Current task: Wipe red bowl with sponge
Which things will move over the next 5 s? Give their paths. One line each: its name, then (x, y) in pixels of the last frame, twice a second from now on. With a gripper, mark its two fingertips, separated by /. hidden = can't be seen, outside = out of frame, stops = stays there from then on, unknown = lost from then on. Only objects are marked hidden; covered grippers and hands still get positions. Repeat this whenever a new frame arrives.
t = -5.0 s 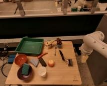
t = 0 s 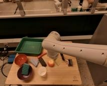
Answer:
robot's right gripper: (58, 65)/(48, 56) (55, 65)/(43, 58) (51, 65)/(39, 59) (49, 65)/(36, 59) (45, 64)/(34, 60) (42, 64)/(34, 62) (41, 66)/(28, 64) (37, 67)/(29, 66) (31, 68)/(29, 68) (30, 70)/(30, 69) (31, 71)/(30, 71)

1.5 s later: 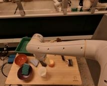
robot's right gripper: (49, 65)/(36, 59) (45, 64)/(34, 60) (42, 64)/(34, 62) (41, 66)/(28, 64) (37, 67)/(29, 66) (31, 68)/(29, 68) (30, 70)/(30, 69) (31, 71)/(30, 71) (34, 70)/(25, 69) (36, 69)/(23, 66) (36, 67)/(23, 64)

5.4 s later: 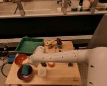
green sponge: (26, 69) (26, 69) (26, 69) (25, 70) (25, 70) (25, 71) (24, 71) (24, 71) (24, 71) stops
robot's right gripper: (35, 66)/(22, 64) (33, 65)/(20, 65) (30, 65)/(19, 66) (28, 65)/(21, 66) (29, 65)/(21, 66) (29, 65)/(21, 66) (26, 66)/(24, 66) (25, 66)/(25, 66) (24, 66)/(24, 66) stops

